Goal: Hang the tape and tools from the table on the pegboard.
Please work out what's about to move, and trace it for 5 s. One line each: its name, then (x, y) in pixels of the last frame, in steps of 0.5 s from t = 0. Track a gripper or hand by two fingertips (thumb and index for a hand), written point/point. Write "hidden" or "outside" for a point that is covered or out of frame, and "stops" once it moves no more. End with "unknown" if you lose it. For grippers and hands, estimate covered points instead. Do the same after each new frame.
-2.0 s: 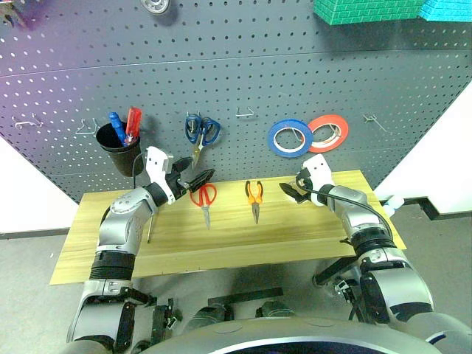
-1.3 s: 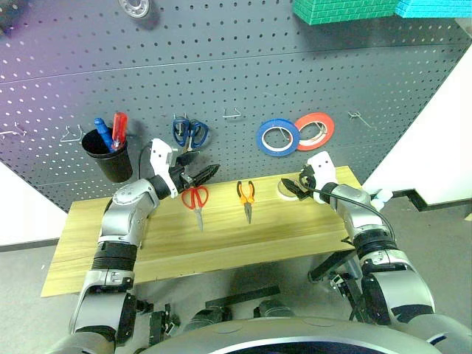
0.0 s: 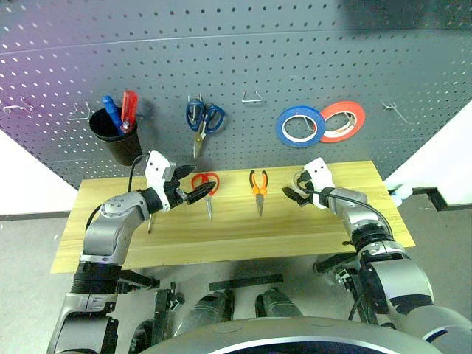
white tape roll: (304, 181) (305, 173) (307, 172) (308, 169) (310, 167) (310, 166) (310, 168) (310, 170) (326, 165) (348, 158) (376, 152)
orange and black pliers: (259, 190) (260, 183) (260, 182) (260, 179) (261, 176) stops
red-handled scissors: (206, 192) (205, 184) (205, 184) (205, 181) (205, 178) stops
left gripper: (196, 167)/(216, 183) (194, 167)/(216, 182) (195, 165)/(218, 181) (191, 169)/(215, 184) (191, 171)/(215, 186) (191, 172)/(214, 186) (194, 171)/(217, 187) (209, 170)/(228, 193) (217, 167)/(233, 193) (224, 161)/(241, 188) (232, 156)/(248, 183)
right gripper: (282, 189)/(302, 176) (284, 190)/(303, 176) (286, 184)/(304, 171) (289, 180)/(308, 165) (292, 179)/(308, 166) (296, 177)/(306, 168) (299, 176)/(303, 172) (300, 176)/(304, 173) (315, 170)/(319, 167) (335, 163)/(339, 160) (361, 156)/(366, 153)
human hand on the left: outside outside outside (32, 148)/(25, 96) (40, 158)/(35, 105) (39, 166)/(35, 110) (18, 176)/(13, 114) outside outside outside outside

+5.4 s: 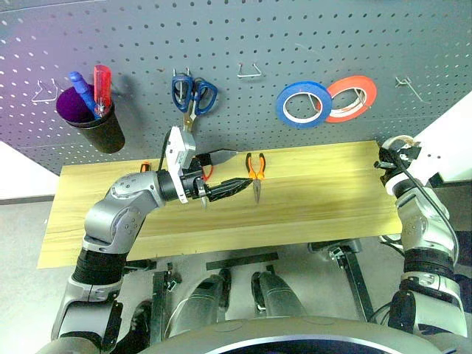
white tape roll: (399, 148) (424, 130) (434, 110) (421, 101) (403, 94) (397, 94) (396, 95) (394, 95) (396, 96) (402, 98) (409, 101)
left gripper: (237, 152)/(253, 180) (241, 153)/(256, 180) (241, 151)/(256, 179) (240, 152)/(256, 179) (240, 153)/(256, 180) (237, 155)/(254, 182) (236, 155)/(253, 182) (222, 151)/(239, 176) (198, 154)/(218, 178) (189, 158)/(211, 181) (184, 162)/(207, 184)
right gripper: (381, 150)/(386, 148) (403, 131)/(408, 130) (411, 112)/(417, 111) (398, 104)/(405, 103) (382, 98)/(389, 97) (365, 98)/(393, 96) (360, 115)/(395, 111) (346, 138)/(378, 137) (290, 150)/(316, 149) (269, 153)/(293, 151) (259, 155)/(282, 151)

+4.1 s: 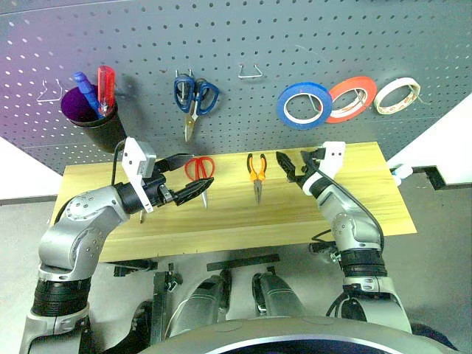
white tape roll: (397, 96) (404, 98) (411, 101) (412, 101) (413, 101) (413, 101) (414, 100) (414, 100) (414, 100) (414, 100) (417, 98)
orange and black pliers: (257, 176) (261, 177) (264, 178) (264, 178) (264, 178) (264, 178) (264, 178) (264, 178) (264, 176) (263, 174) (271, 182)
left gripper: (193, 155)/(214, 178) (188, 159)/(210, 181) (183, 163)/(206, 184) (187, 164)/(209, 186) (187, 162)/(211, 185) (190, 162)/(213, 185) (190, 161)/(213, 183) stops
right gripper: (277, 152)/(302, 151) (267, 153)/(291, 151) (257, 155)/(280, 151) (249, 160)/(271, 155) (256, 156)/(278, 154) (249, 168)/(273, 165) (251, 171)/(275, 168) (251, 172)/(273, 170) (258, 174)/(269, 172) (259, 175)/(268, 173) (264, 181)/(274, 179)

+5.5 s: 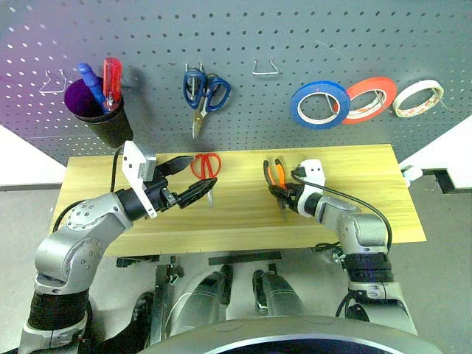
orange and black pliers: (277, 185) (277, 165) (283, 141) (289, 109) (292, 74) (289, 41) (279, 22) (273, 7) (273, 4) (274, 16) (274, 40)
left gripper: (194, 156)/(218, 178) (189, 153)/(211, 175) (186, 149)/(208, 170) (187, 147)/(210, 168) (190, 146)/(212, 167) (191, 148)/(214, 168) (192, 149)/(216, 169) (190, 146)/(215, 167) (178, 130)/(208, 154) (162, 133)/(195, 156) (160, 134)/(193, 156)
right gripper: (269, 187)/(281, 184) (269, 168)/(285, 164) (272, 147)/(292, 141) (277, 119)/(299, 112) (278, 86)/(303, 78) (273, 52)/(300, 45) (263, 28)/(291, 22) (257, 9)/(286, 5) (257, 3)/(287, 2) (255, 19)/(285, 12) (259, 49)/(285, 40)

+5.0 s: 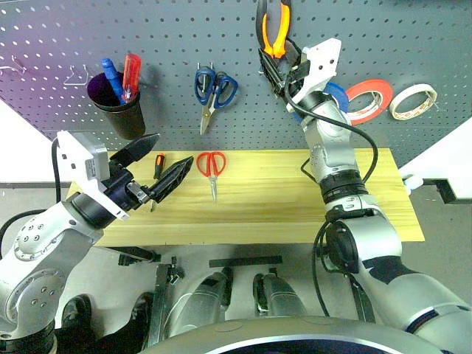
white tape roll: (413, 102) (413, 102) (413, 100) (414, 101) (416, 101) (416, 101) (417, 102) (417, 102) (413, 100) (411, 95) (406, 91)
orange and black pliers: (274, 40) (277, 48) (271, 54) (272, 60) (279, 61) (279, 63) (280, 62) (280, 62) (277, 62) (275, 58) (269, 55)
left gripper: (160, 134)/(193, 156) (161, 136)/(193, 157) (165, 135)/(197, 156) (169, 134)/(202, 156) (173, 131)/(204, 153) (177, 131)/(208, 153) (175, 138)/(205, 155) (172, 148)/(201, 159) (182, 171)/(209, 173) (190, 175)/(218, 175) (193, 177)/(221, 177)
right gripper: (259, 49)/(285, 40) (263, 56)/(288, 48) (254, 61)/(283, 53) (243, 70)/(285, 59) (263, 53)/(305, 40) (273, 43)/(305, 32) (298, 87)/(317, 67) (318, 138)/(327, 106) (330, 154)/(330, 119) stops

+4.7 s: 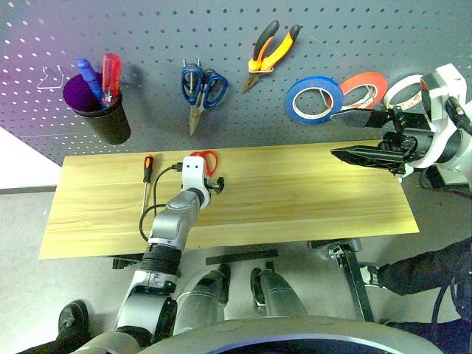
white tape roll: (407, 91) (405, 90) (404, 89) (403, 88) (403, 88) (403, 88) (404, 88) (407, 88) (417, 91) (426, 94) (426, 94)
orange and black pliers: (270, 55) (268, 54) (265, 53) (264, 52) (264, 52) (264, 52) (265, 52) (268, 52) (277, 52) (285, 52) (285, 52)
red-handled scissors: (205, 173) (203, 173) (202, 173) (201, 173) (201, 173) (199, 172) (197, 175) (196, 188) (200, 182) (204, 176) (213, 163)
left gripper: (194, 177)/(222, 178) (193, 176)/(221, 177) (191, 176)/(220, 177) (191, 176)/(218, 176) (193, 177)/(211, 177) (195, 178)/(204, 178) (196, 183)/(201, 183) (194, 196)/(199, 196) (196, 192)/(201, 193) (198, 189)/(203, 190) (204, 178)/(209, 180)
right gripper: (330, 151)/(330, 117) (332, 153)/(331, 117) (334, 156)/(332, 118) (336, 160)/(331, 121) (337, 167)/(328, 127) (337, 171)/(326, 131) (337, 169)/(326, 130) (345, 163)/(333, 124) (347, 169)/(336, 131) (349, 176)/(340, 138) (349, 172)/(341, 135)

